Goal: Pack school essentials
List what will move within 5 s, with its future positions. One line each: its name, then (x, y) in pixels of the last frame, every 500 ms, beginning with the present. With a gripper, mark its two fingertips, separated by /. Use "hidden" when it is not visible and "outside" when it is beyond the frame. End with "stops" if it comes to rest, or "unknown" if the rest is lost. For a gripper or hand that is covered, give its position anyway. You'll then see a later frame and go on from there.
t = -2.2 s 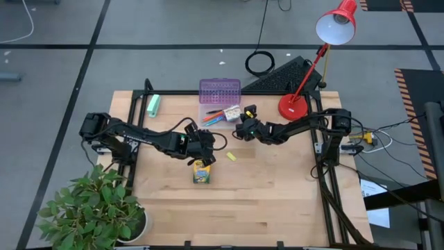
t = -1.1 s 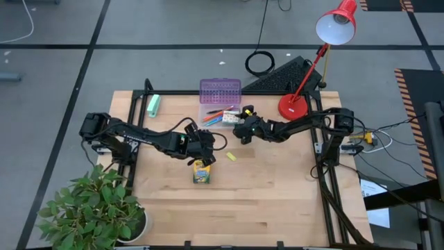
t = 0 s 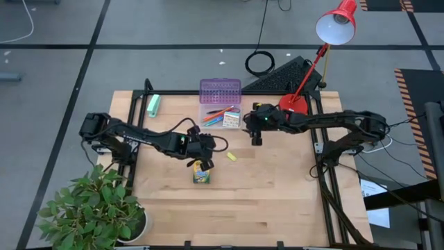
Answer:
yellow eraser: (231, 156) (231, 156) (231, 156) (231, 156) (231, 156) (231, 156) (231, 156) (231, 158) (232, 159) (233, 142) (233, 122)
robot's left gripper: (210, 142)/(213, 150) (209, 151)/(213, 159) (199, 150)/(207, 156) (199, 147)/(213, 156) (201, 143)/(214, 153) (202, 143)/(214, 154) (202, 145)/(214, 157) (204, 146)/(216, 157) (204, 146)/(216, 157) (204, 147)/(216, 159) (207, 147)/(219, 159)
robot's right gripper: (241, 129)/(242, 120) (240, 143)/(241, 134) (240, 151)/(240, 141) (243, 155)/(245, 146) (236, 160)/(238, 151) (229, 161)/(232, 153) (230, 160)/(233, 152) (230, 161)/(232, 155) (230, 160)/(231, 157) (230, 146)/(231, 143) (231, 121)/(232, 118)

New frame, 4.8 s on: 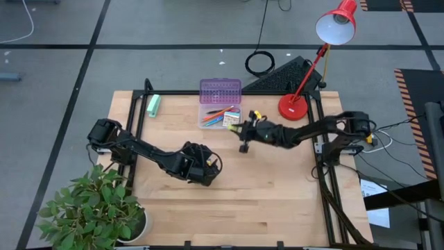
yellow eraser: (233, 128) (234, 111) (233, 104) (233, 104) (234, 104) (234, 109) stops
robot's left gripper: (205, 147)/(217, 159) (209, 147)/(220, 159) (210, 146)/(222, 159) (211, 146)/(223, 159) (211, 146)/(223, 159) (212, 146)/(223, 159) (211, 147)/(222, 160) (204, 155)/(217, 166) (195, 168)/(209, 175) (193, 168)/(208, 176) (193, 174)/(206, 186)
robot's right gripper: (230, 129)/(231, 126) (232, 113)/(233, 109) (229, 104)/(229, 100) (231, 105)/(231, 101) (232, 107)/(233, 103) (233, 106)/(234, 101) (232, 109)/(233, 104) (247, 125)/(247, 119) (254, 123)/(256, 117) stops

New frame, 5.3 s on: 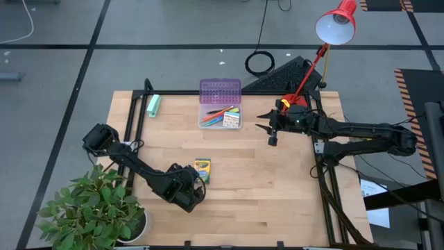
robot's left gripper: (190, 172)/(202, 186) (194, 173)/(205, 187) (197, 172)/(210, 184) (192, 166)/(207, 175) (192, 166)/(208, 170) (194, 166)/(210, 170) (193, 170)/(209, 173) (185, 167)/(202, 170) stops

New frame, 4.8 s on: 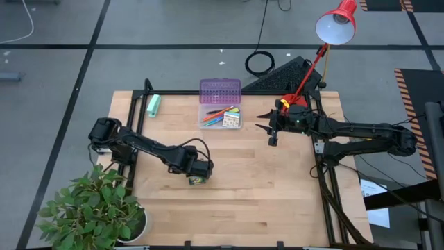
robot's left gripper: (186, 168)/(203, 169) (188, 171)/(205, 172) (187, 173)/(204, 174) (187, 168)/(202, 176) (192, 157)/(203, 171) (191, 163)/(204, 175) (193, 173)/(199, 189) (189, 175)/(198, 190) (185, 177)/(199, 188) (186, 178)/(198, 191) (192, 177)/(200, 191)
robot's right gripper: (255, 124)/(256, 117) (255, 124)/(256, 117) (255, 124)/(256, 117) (243, 142)/(243, 135) (233, 157)/(233, 150) (230, 166)/(229, 153) stops

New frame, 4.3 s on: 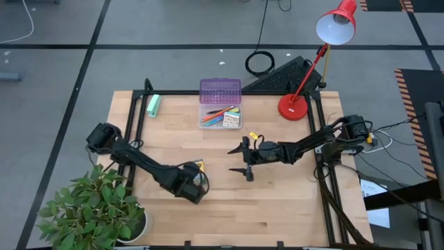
yellow and green crayon box: (196, 172) (202, 170) (208, 167) (211, 165) (211, 166) (210, 166) (210, 167) (209, 168) stops
robot's left gripper: (184, 177)/(198, 188) (188, 179)/(198, 194) (208, 175)/(212, 189) (202, 160)/(204, 169) (204, 164)/(205, 167) (206, 171)/(207, 172) (206, 170)/(207, 170) (206, 174)/(206, 174) (208, 177)/(208, 178) (206, 173)/(207, 173) (204, 171)/(204, 171)
robot's right gripper: (228, 169)/(227, 154) (228, 169)/(227, 154) (228, 169)/(227, 154) (229, 167)/(228, 152) (229, 167)/(229, 152) (229, 167)/(229, 152) (229, 167)/(229, 152) (229, 167)/(229, 152) (229, 171)/(228, 157) (218, 176)/(215, 158) (217, 176)/(214, 158)

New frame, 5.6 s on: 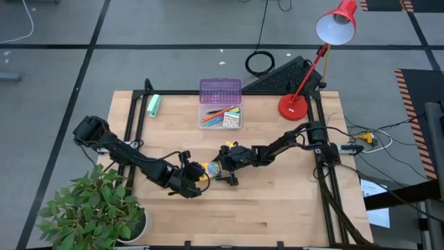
yellow and green crayon box: (208, 171) (208, 172) (208, 172) (210, 170) (213, 168) (214, 167) (213, 168) (214, 167) (214, 167) (214, 164) (211, 163)
robot's left gripper: (205, 170)/(205, 171) (205, 170)/(205, 171) (205, 170)/(205, 171) (204, 169)/(204, 170) (195, 160)/(195, 161) (201, 162)/(201, 163) (198, 163)/(201, 171) (203, 160)/(210, 176) (205, 167)/(209, 184) (204, 162)/(209, 180) (208, 161)/(215, 176)
robot's right gripper: (215, 180)/(211, 163) (216, 179)/(212, 164) (216, 179)/(212, 164) (216, 177)/(212, 163) (216, 174)/(213, 159) (218, 174)/(214, 159) (219, 175)/(215, 159) (219, 174)/(215, 159) (219, 175)/(215, 159) (217, 171)/(215, 156) (213, 167)/(216, 154)

